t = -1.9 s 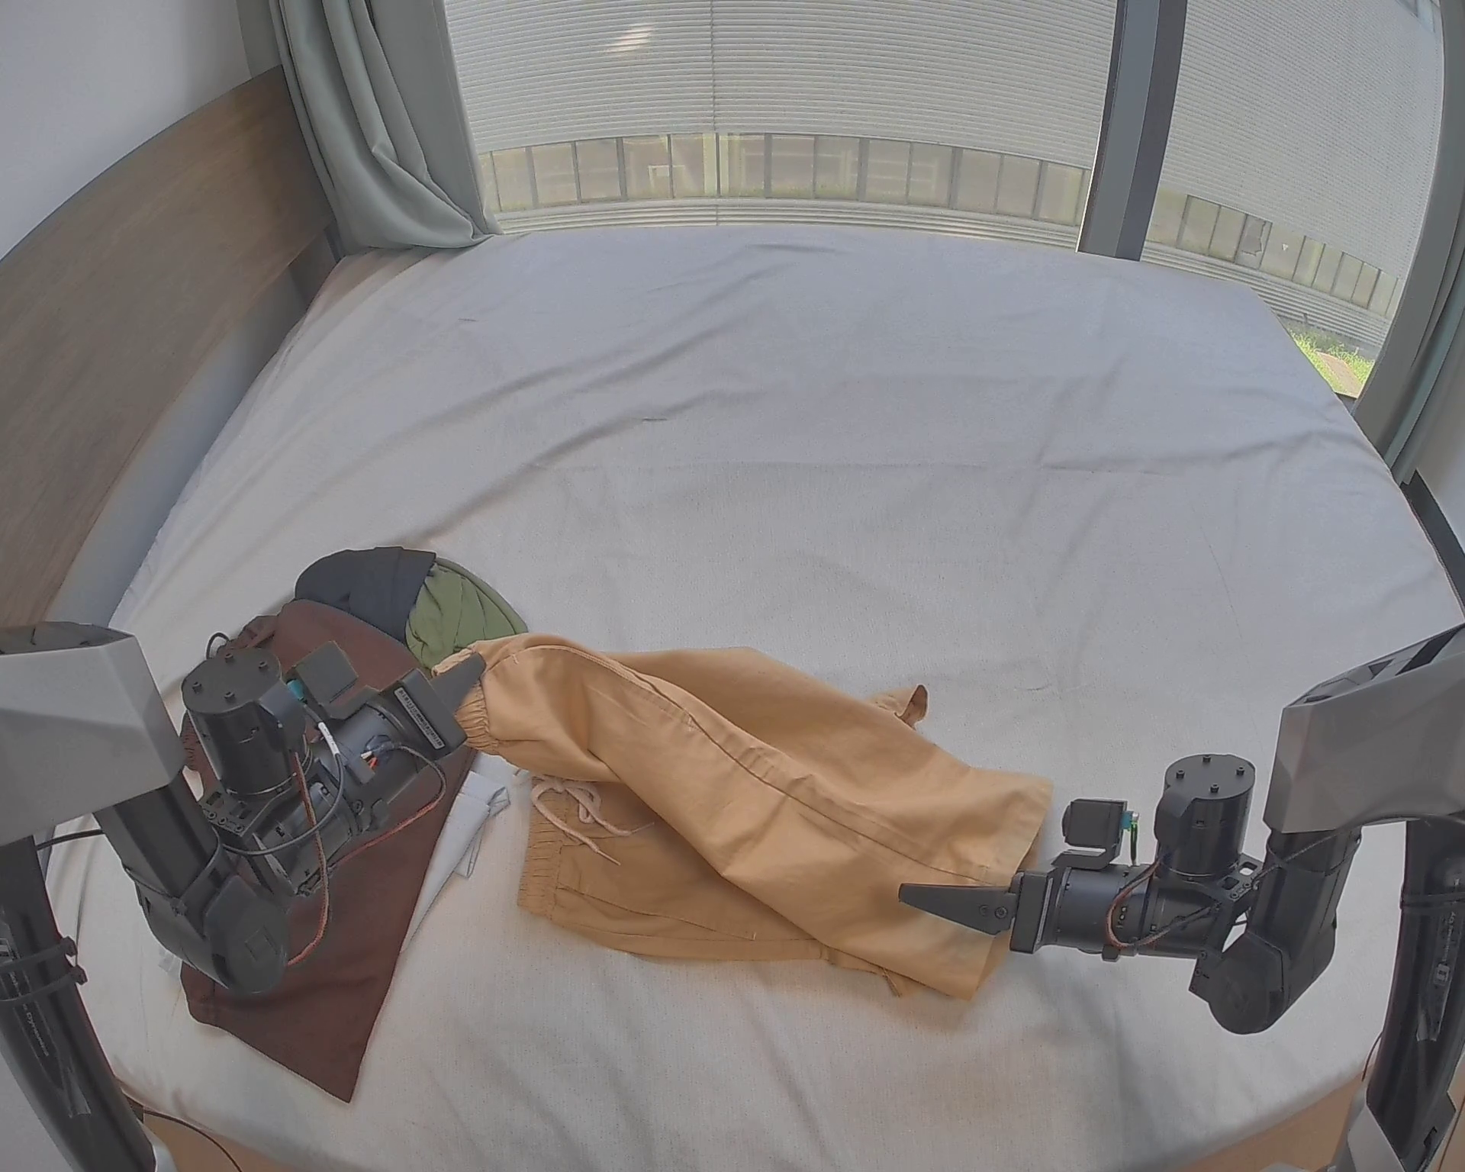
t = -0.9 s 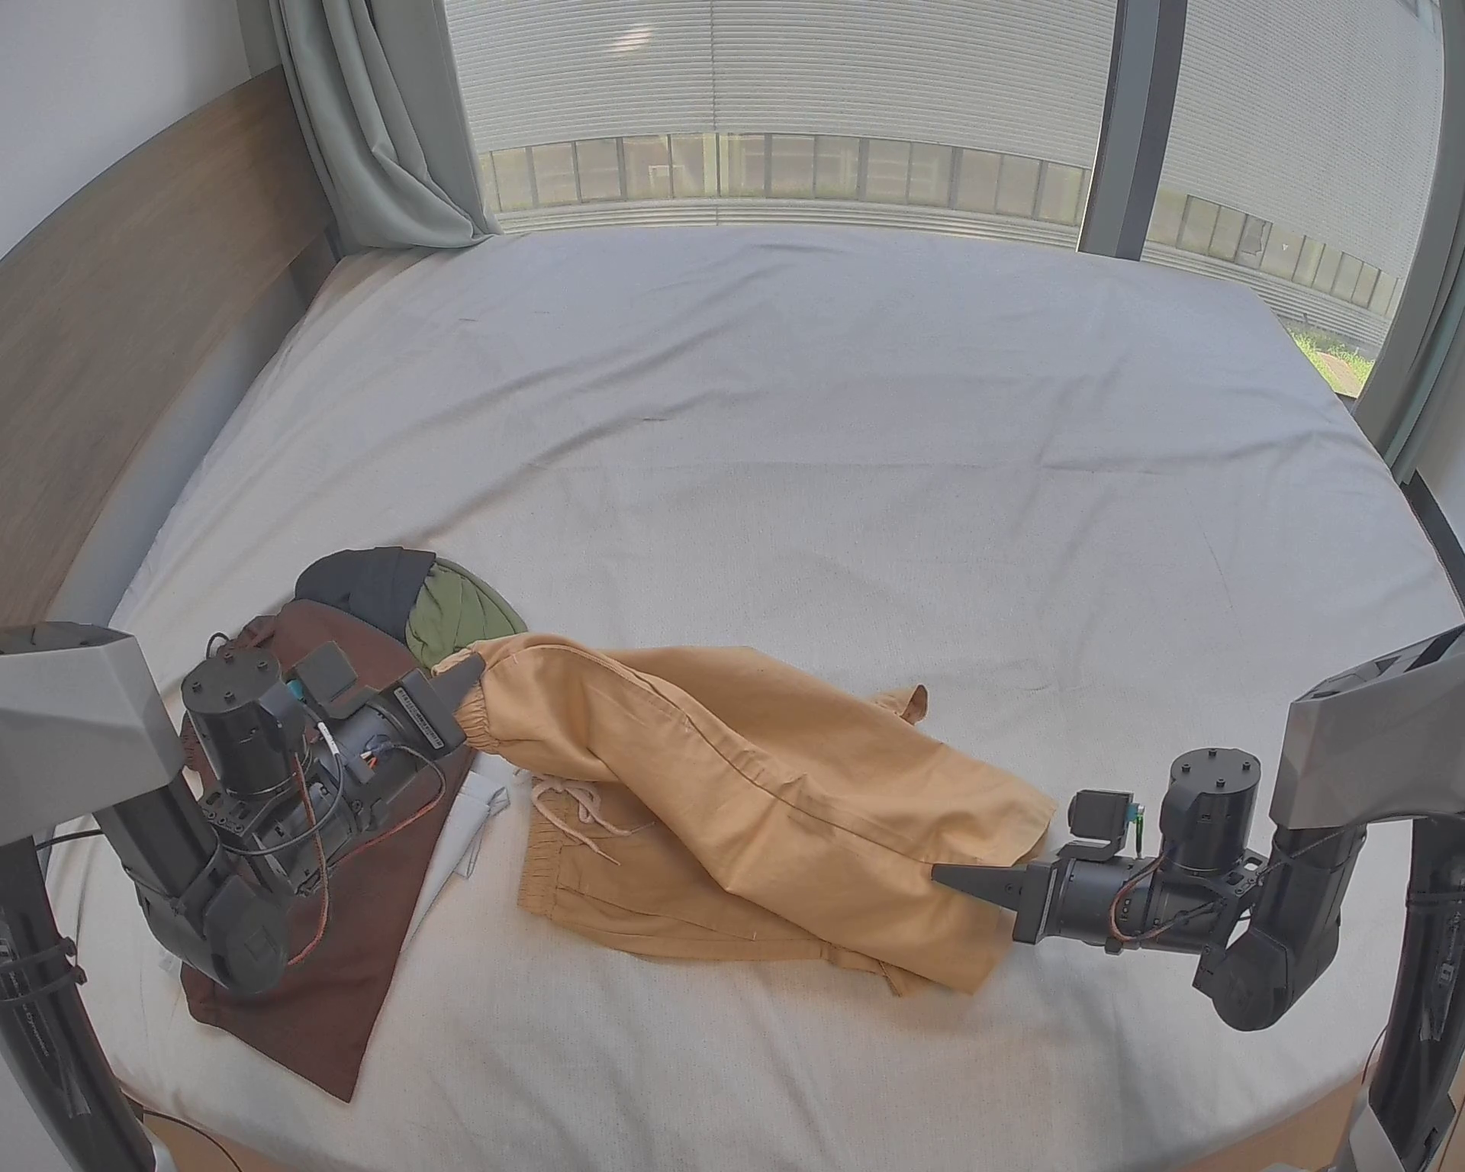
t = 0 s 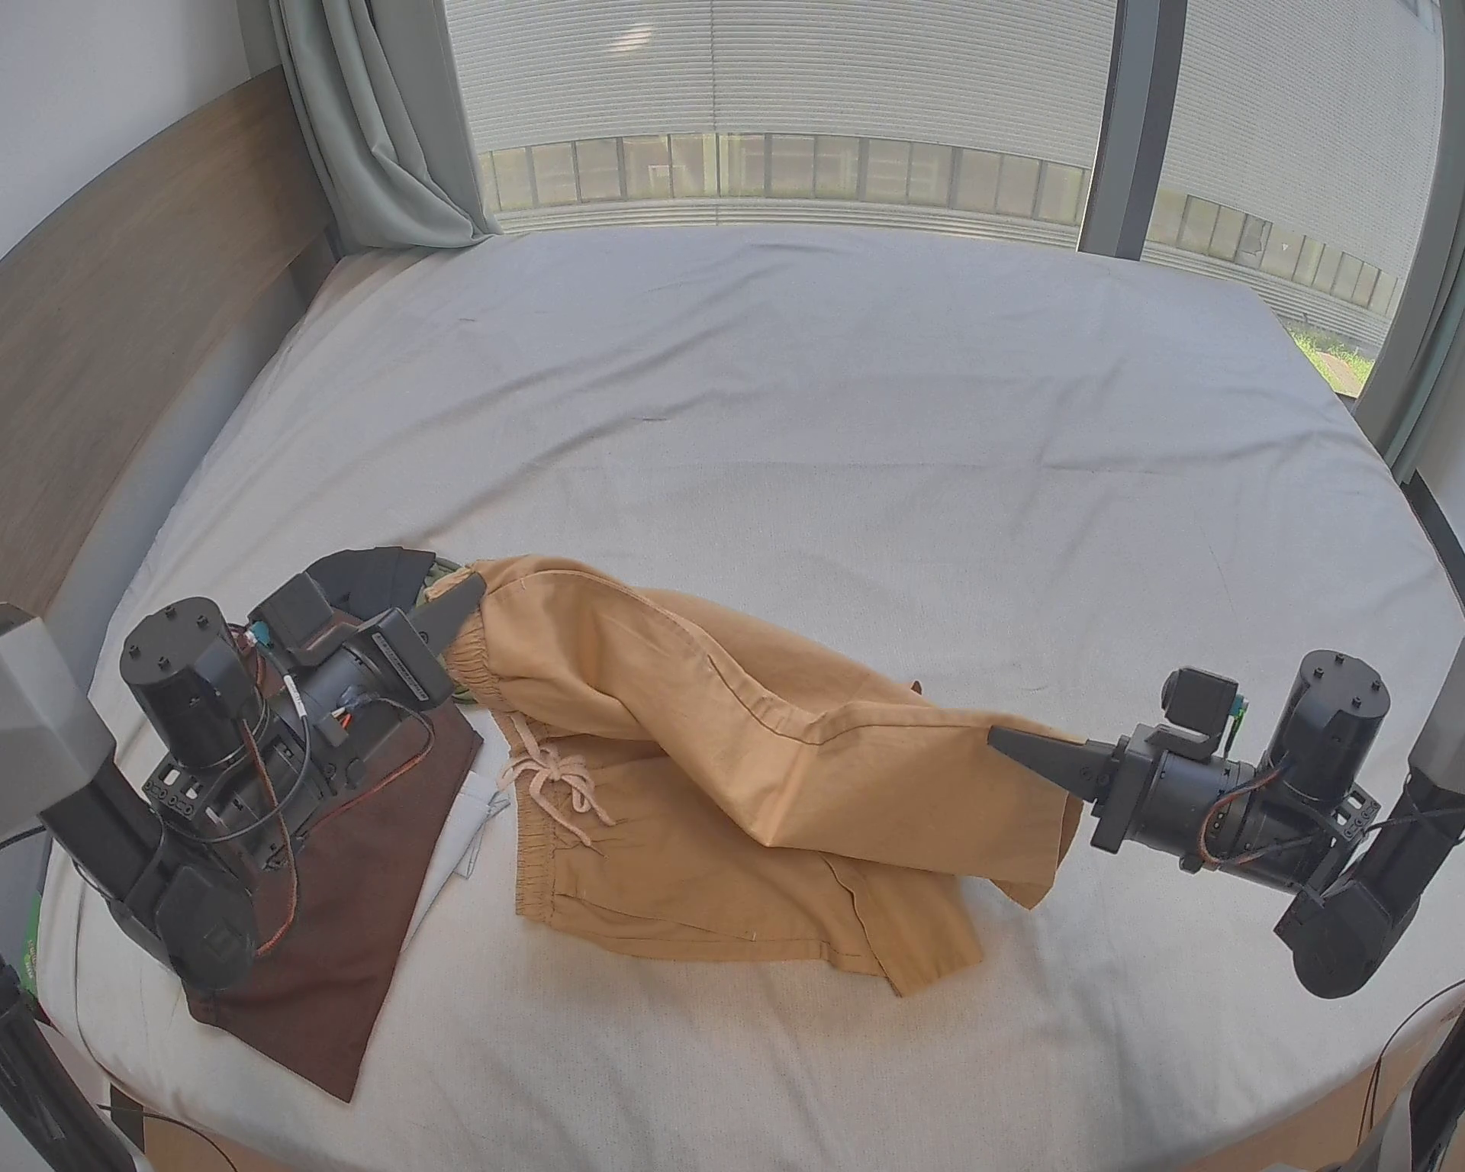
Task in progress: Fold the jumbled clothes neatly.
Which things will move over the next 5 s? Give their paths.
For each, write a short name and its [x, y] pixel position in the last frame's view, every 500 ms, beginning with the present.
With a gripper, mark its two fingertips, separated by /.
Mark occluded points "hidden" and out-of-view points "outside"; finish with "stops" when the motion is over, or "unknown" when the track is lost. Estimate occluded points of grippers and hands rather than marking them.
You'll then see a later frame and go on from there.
tan drawstring shorts: [744, 774] [723, 753] [712, 758] [711, 751] [717, 743] [722, 740] [725, 736] [726, 731] stops
robot's left gripper: [476, 588]/[480, 586] [442, 555]/[445, 554] [412, 574]/[416, 573] [403, 572]/[407, 571] [409, 571]/[413, 570] [416, 578]/[419, 577] [418, 577]/[421, 576] [415, 569]/[419, 569] [402, 567]/[405, 566] stops
robot's right gripper: [993, 731]/[995, 730] [1005, 665]/[1007, 664] [1019, 643]/[1021, 642] [1030, 626]/[1032, 626] [1051, 609]/[1053, 608] [1062, 600]/[1064, 600] [1072, 594]/[1074, 594] [1083, 588]/[1085, 588] [1090, 584]/[1093, 584] stops

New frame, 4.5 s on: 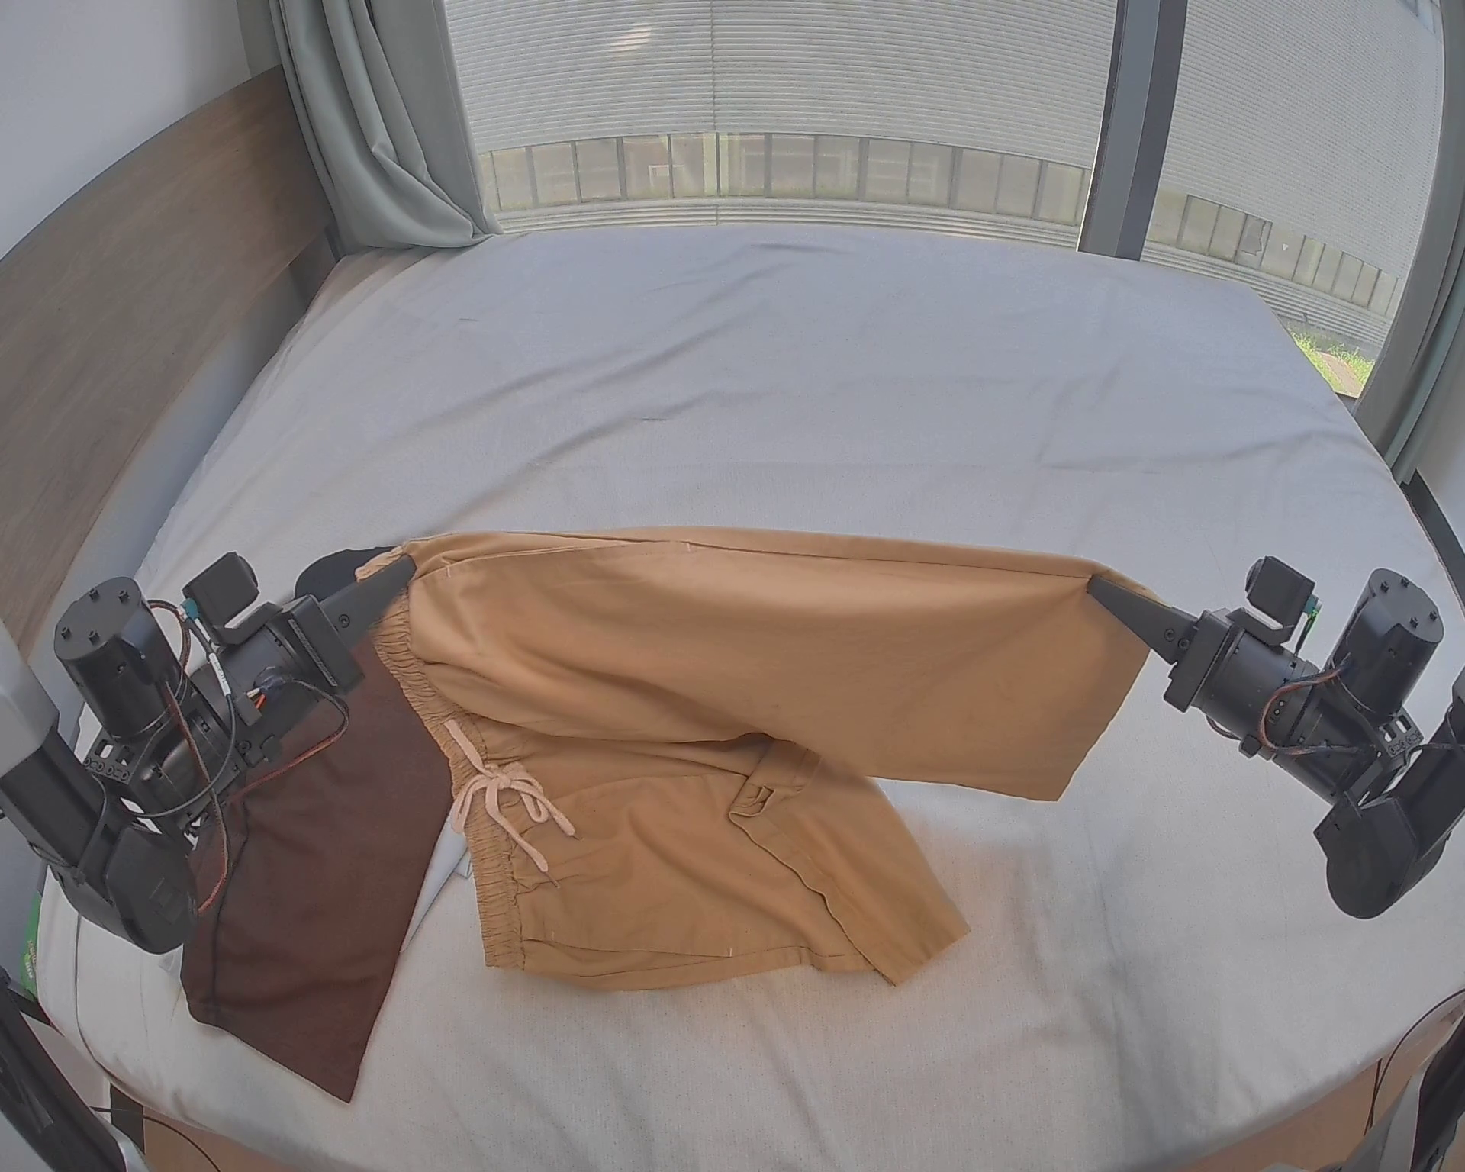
robot's left gripper: [402, 569]/[406, 567] [403, 570]/[406, 569] [404, 570]/[407, 569] [421, 574]/[424, 572] [443, 542]/[447, 541] [465, 528]/[469, 527] [476, 523]/[480, 521] [487, 526]/[491, 524] stops
robot's right gripper: [1097, 579]/[1099, 579] [1097, 580]/[1099, 580] [1096, 582]/[1098, 582] [1081, 591]/[1083, 591] [1059, 575]/[1061, 575] [1044, 555]/[1047, 555] [1025, 549]/[1027, 549] [1016, 527]/[1018, 527] [1005, 516]/[1008, 516] [1009, 502]/[1011, 502] [1001, 495]/[1004, 495]

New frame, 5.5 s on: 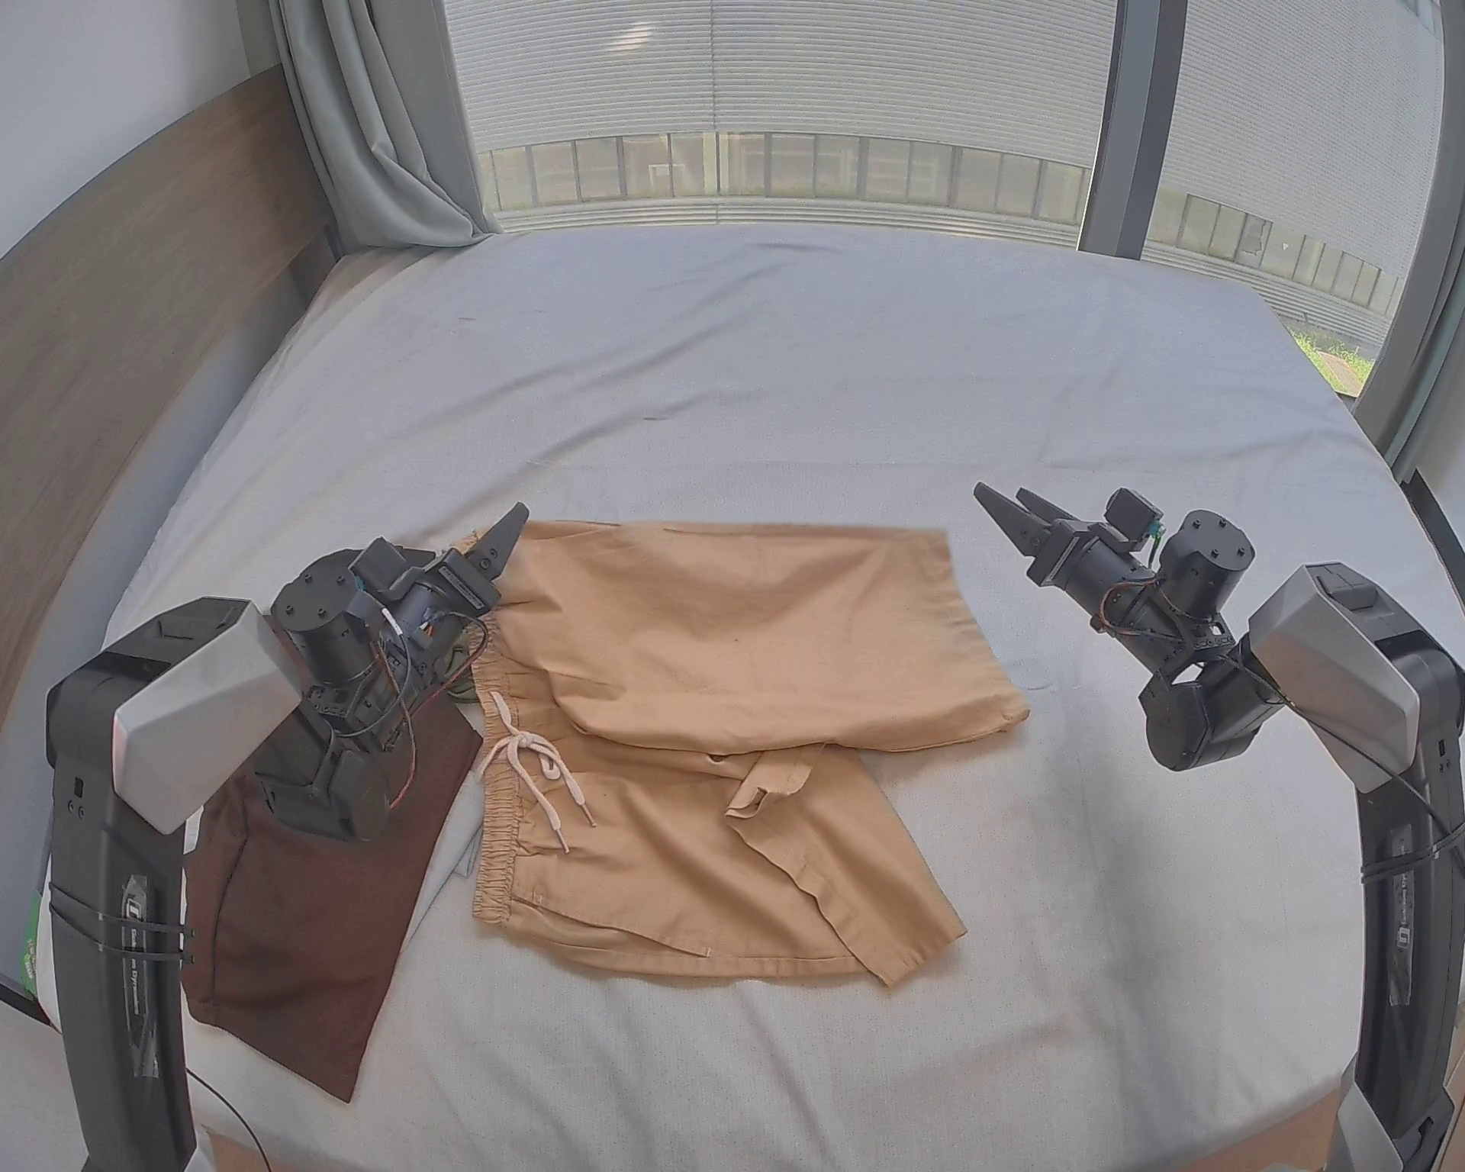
robot's left gripper: [476, 547]/[523, 516] [472, 580]/[529, 541] [438, 623]/[501, 589] [430, 672]/[493, 668] [449, 701]/[519, 714] [447, 706]/[516, 719] [432, 703]/[500, 713] [424, 702]/[490, 712] [410, 695]/[476, 703] stops
robot's right gripper: [982, 487]/[1023, 492] [976, 535]/[1030, 534] [980, 597]/[1036, 593] [955, 669]/[1015, 648] [926, 692]/[988, 663] [846, 731]/[910, 697] [768, 743]/[838, 710] [745, 778]/[813, 757] [740, 805]/[808, 796] [725, 778]/[787, 791] [762, 777]/[766, 779]

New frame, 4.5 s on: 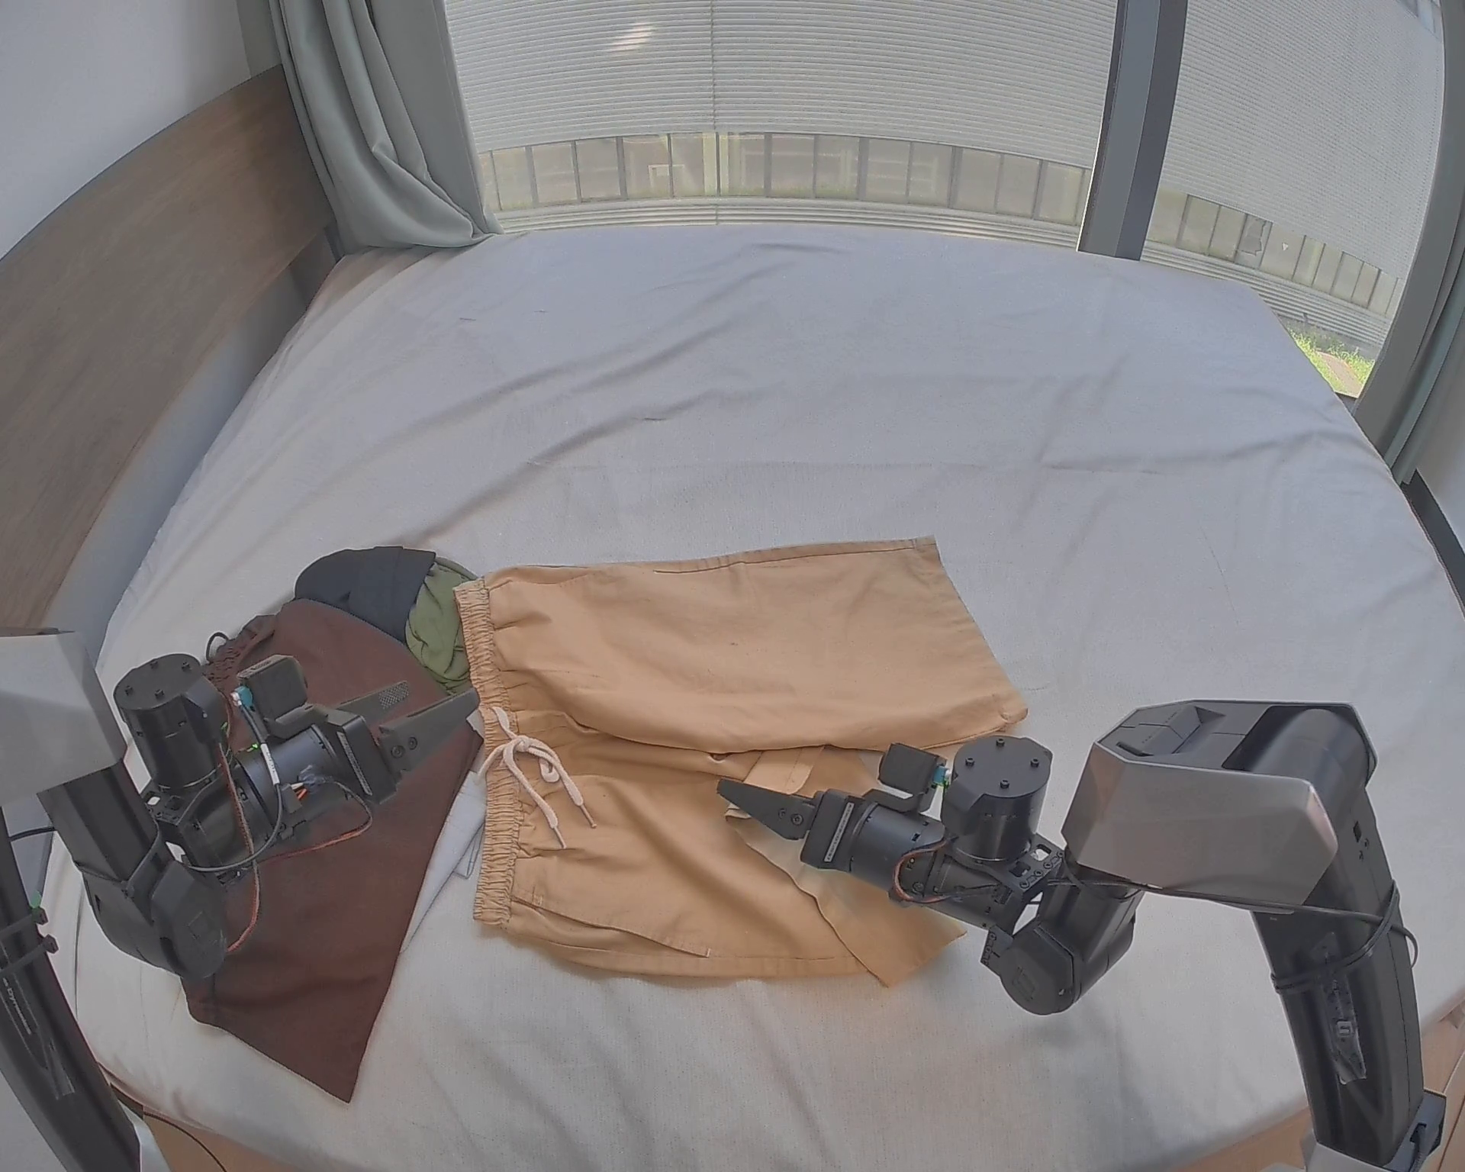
robot's left gripper: [409, 691]/[475, 699] [411, 690]/[476, 699] [411, 689]/[476, 698] [412, 685]/[477, 694] [416, 686]/[482, 695] [417, 685]/[482, 694] [421, 683]/[485, 694] [426, 676]/[485, 693] [432, 705]/[481, 733] [434, 761]/[478, 793] [442, 828]/[491, 856]
robot's right gripper: [725, 778]/[787, 791] [762, 777]/[766, 779] [813, 788]/[817, 790] [913, 741]/[916, 742] [977, 705]/[980, 706] [1002, 684]/[1005, 685] [984, 690]/[1047, 698] [997, 711]/[1061, 713] [1001, 749]/[1061, 731] [1010, 742]/[1068, 719] [1010, 742]/[1068, 720]

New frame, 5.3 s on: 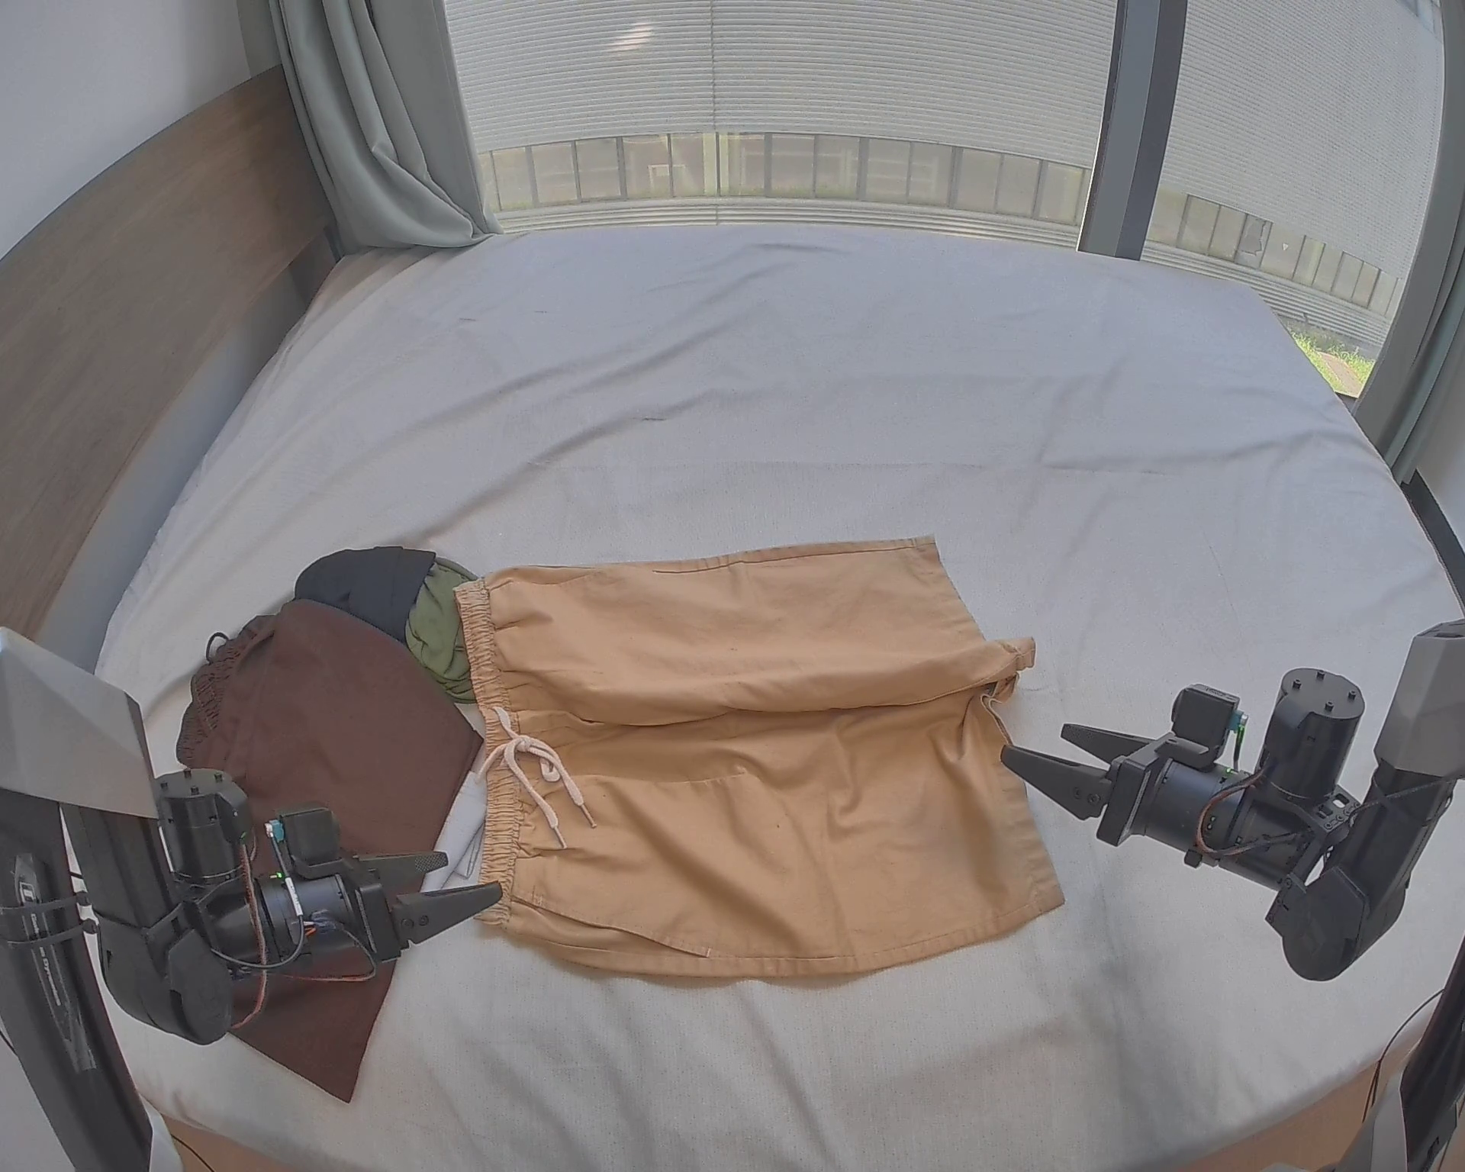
robot's left gripper: [446, 860]/[498, 892] [456, 894]/[508, 913] [479, 905]/[533, 908] [494, 910]/[541, 913] [515, 910]/[520, 910] stops
robot's right gripper: [1006, 748]/[1065, 727] [1003, 755]/[1062, 734] [1004, 755]/[1063, 735] [1004, 757]/[1064, 737] [1003, 815]/[1065, 788] [1018, 892]/[1080, 872] [1011, 908]/[1072, 897] [992, 906]/[1048, 904] [1004, 878]/[1057, 877] [1011, 880]/[1049, 879] [1039, 886]/[1042, 886]

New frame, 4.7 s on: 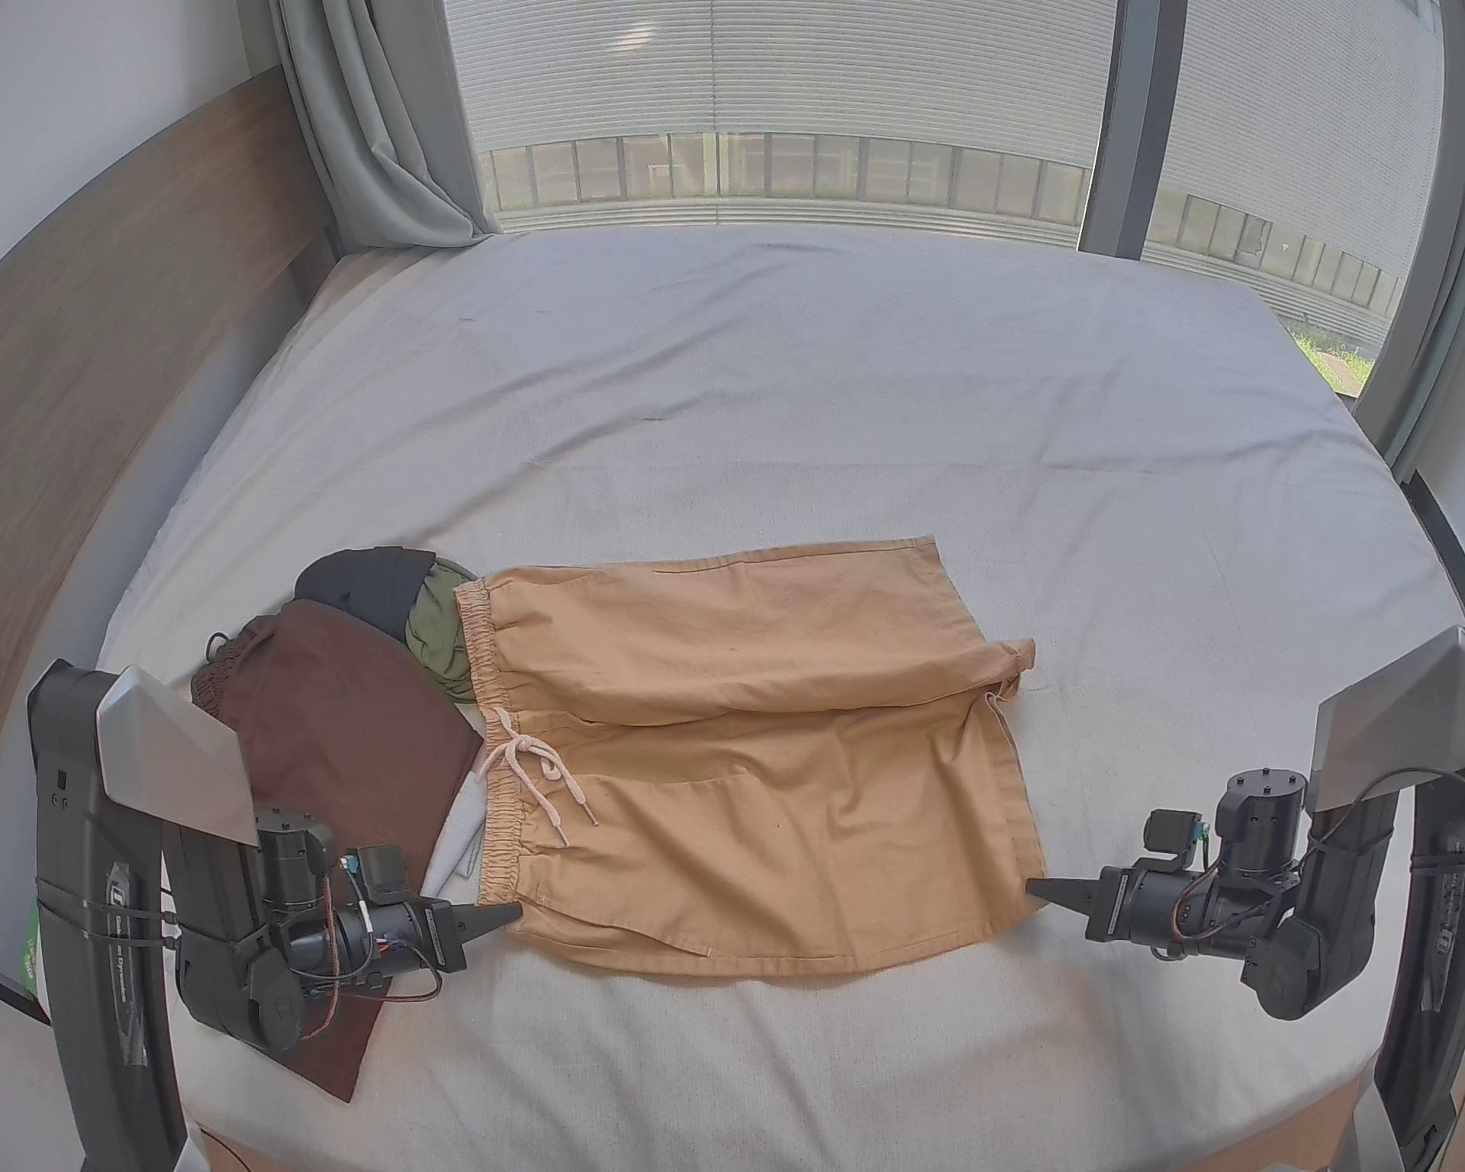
tan drawstring shorts: [746, 758] [751, 769] [755, 781] [760, 792] [763, 812] [765, 821] [763, 813] [761, 799] [759, 784] [758, 769] [758, 742]
robot's left gripper: [516, 912]/[521, 912] [514, 928]/[518, 929] [507, 952]/[512, 953] [499, 979]/[503, 980] [488, 1008]/[492, 1010] [481, 1021]/[485, 1024] [487, 988]/[490, 990] [483, 899]/[486, 899] [478, 861]/[481, 862] [472, 840]/[475, 840] [467, 816]/[471, 816]
robot's right gripper: [1030, 881]/[1034, 881] [1056, 898]/[1059, 897] [1064, 926]/[1067, 925] [1065, 950]/[1068, 948] [1069, 978]/[1072, 976] [1068, 985]/[1071, 983] [1062, 960]/[1065, 957] [1063, 868]/[1066, 866] [1072, 837]/[1075, 835] [1085, 792]/[1087, 790] [1096, 741]/[1098, 739]

